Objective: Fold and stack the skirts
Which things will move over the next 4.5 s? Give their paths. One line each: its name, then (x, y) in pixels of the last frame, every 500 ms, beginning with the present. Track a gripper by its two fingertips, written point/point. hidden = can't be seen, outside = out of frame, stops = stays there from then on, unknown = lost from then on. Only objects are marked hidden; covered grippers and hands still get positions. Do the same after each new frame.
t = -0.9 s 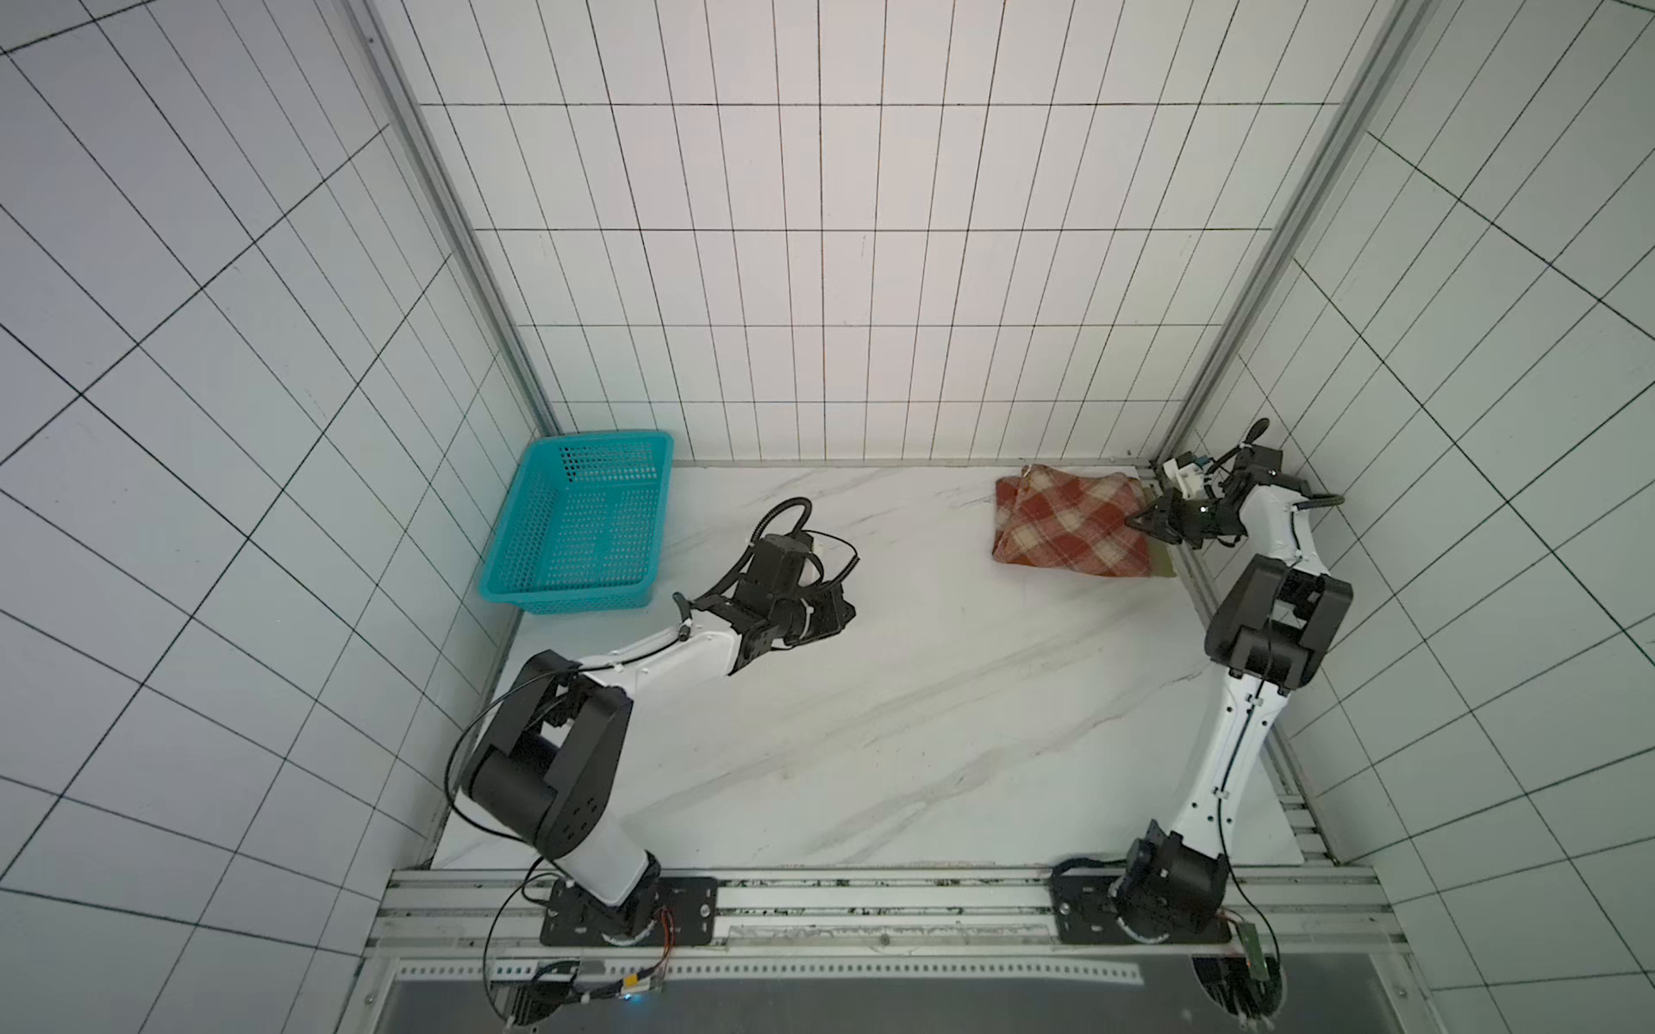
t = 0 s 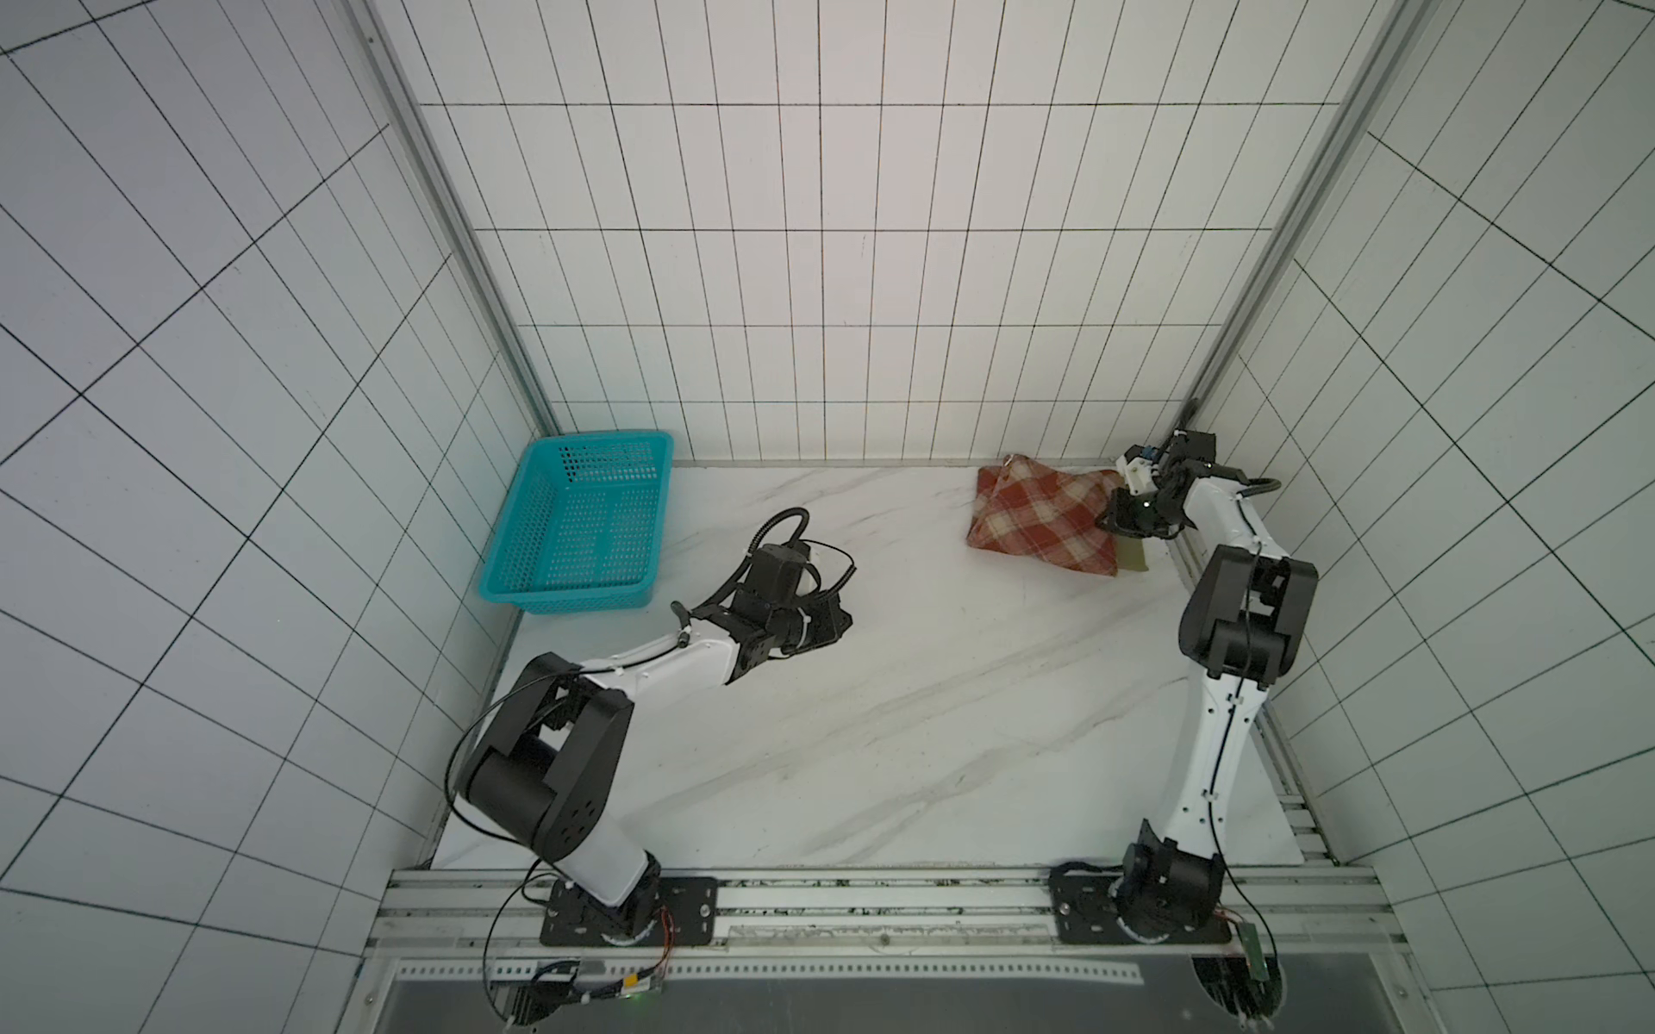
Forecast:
robot's left gripper: (851, 621)/(852, 621) (852, 619)/(852, 619) (852, 619)/(853, 619) (852, 619)/(853, 619) (847, 610)/(853, 609) (749, 557)/(795, 539) (652, 550)/(715, 533) (634, 579)/(697, 569) (631, 599)/(691, 591) (638, 584)/(698, 578)
robot's right gripper: (1102, 515)/(1105, 516) (1102, 512)/(1104, 512) (1112, 467)/(1114, 467) (1125, 530)/(1127, 531) (1139, 501)/(1162, 507) (1109, 479)/(1160, 487) (1074, 583)/(1133, 596) (1077, 577)/(1141, 587) stops

